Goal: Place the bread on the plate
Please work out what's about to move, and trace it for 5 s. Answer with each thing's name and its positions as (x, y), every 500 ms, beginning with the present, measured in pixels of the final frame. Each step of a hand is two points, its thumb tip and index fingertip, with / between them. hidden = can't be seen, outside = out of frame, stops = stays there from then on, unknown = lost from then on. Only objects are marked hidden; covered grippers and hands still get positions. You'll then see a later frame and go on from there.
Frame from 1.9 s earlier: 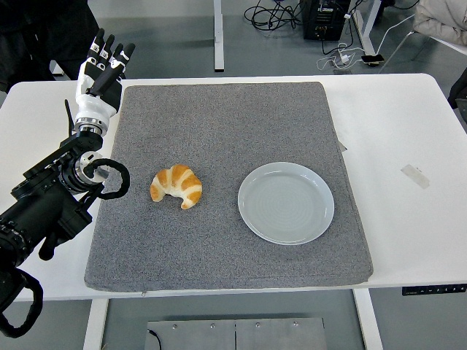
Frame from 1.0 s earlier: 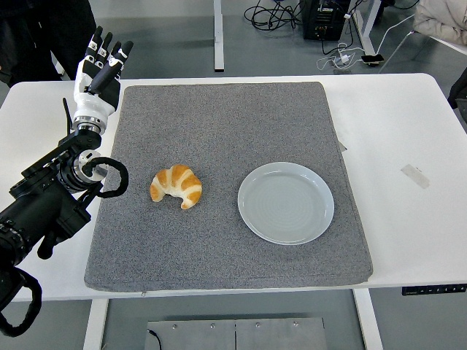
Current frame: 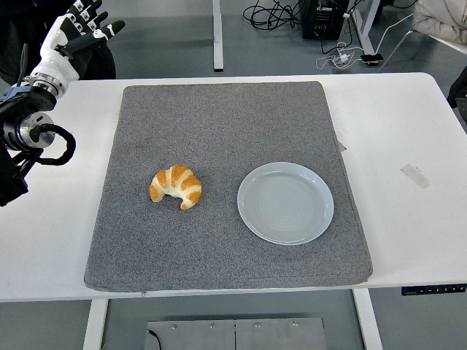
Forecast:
croissant: (177, 185) (177, 185) (177, 185) (177, 185) (177, 185) (177, 185) (177, 185) (177, 185) (177, 187) (176, 185) (176, 163)
white and black robot hand: (123, 23)/(107, 14) (137, 55)/(130, 11) (151, 97)/(160, 32) (163, 147)/(191, 85) (160, 178)/(197, 125) (159, 195)/(200, 148) (167, 201)/(208, 157) (172, 204)/(211, 162) (178, 201)/(204, 179) (177, 198)/(201, 181) (178, 176)/(200, 160)

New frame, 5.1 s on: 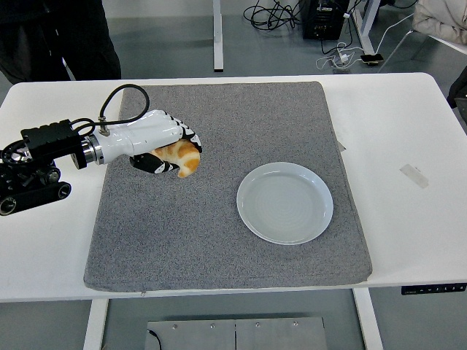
croissant: (177, 154) (190, 118) (236, 140) (259, 168) (266, 192) (271, 205) (271, 206) (273, 205) (275, 204) stops
white and black robot hand: (178, 167)/(201, 151) (193, 134)/(217, 115) (238, 154)/(264, 137) (259, 181)/(286, 167) (266, 204)/(292, 191) (270, 216)/(296, 203) (269, 217)/(294, 205) (272, 216)/(297, 204) (273, 217)/(309, 190) (280, 201)/(321, 156) (269, 140)/(289, 78)

